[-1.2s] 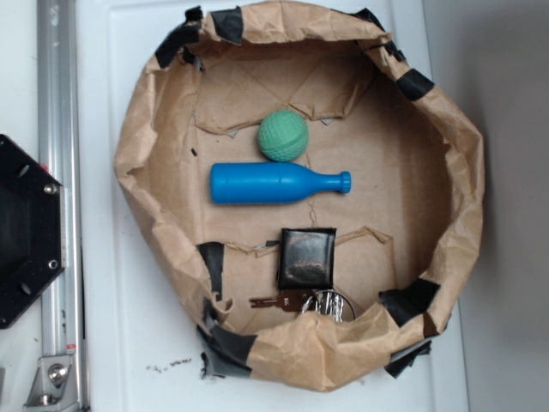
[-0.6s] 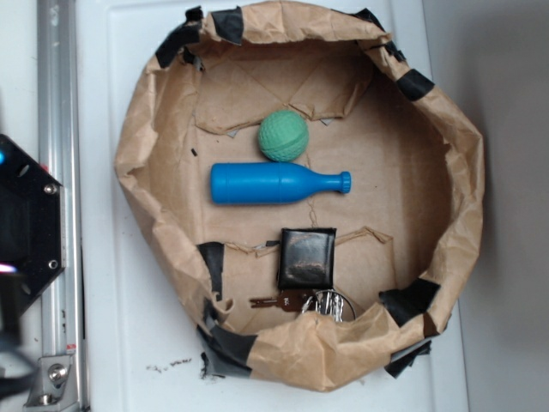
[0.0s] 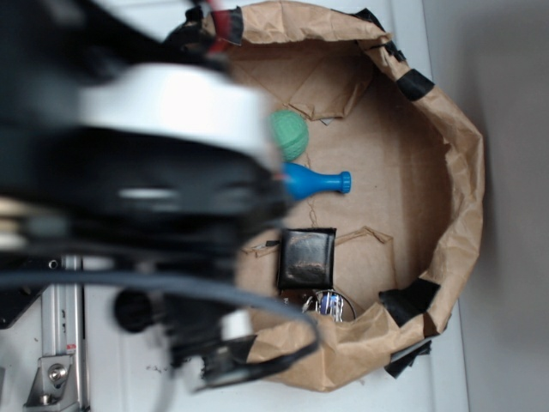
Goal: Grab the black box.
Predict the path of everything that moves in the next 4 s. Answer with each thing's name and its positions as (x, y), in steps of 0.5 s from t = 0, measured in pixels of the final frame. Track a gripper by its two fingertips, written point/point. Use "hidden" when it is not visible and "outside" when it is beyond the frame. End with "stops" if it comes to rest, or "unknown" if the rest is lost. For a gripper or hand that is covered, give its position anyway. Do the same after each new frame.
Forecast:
robot gripper: (176, 202)/(262, 210) (276, 130)/(358, 146) (298, 120)/(377, 142) (282, 149)/(357, 175) (264, 180)/(335, 204) (256, 203)/(327, 220) (267, 213)/(335, 229) (282, 222)/(345, 237) (296, 231)/(355, 246)

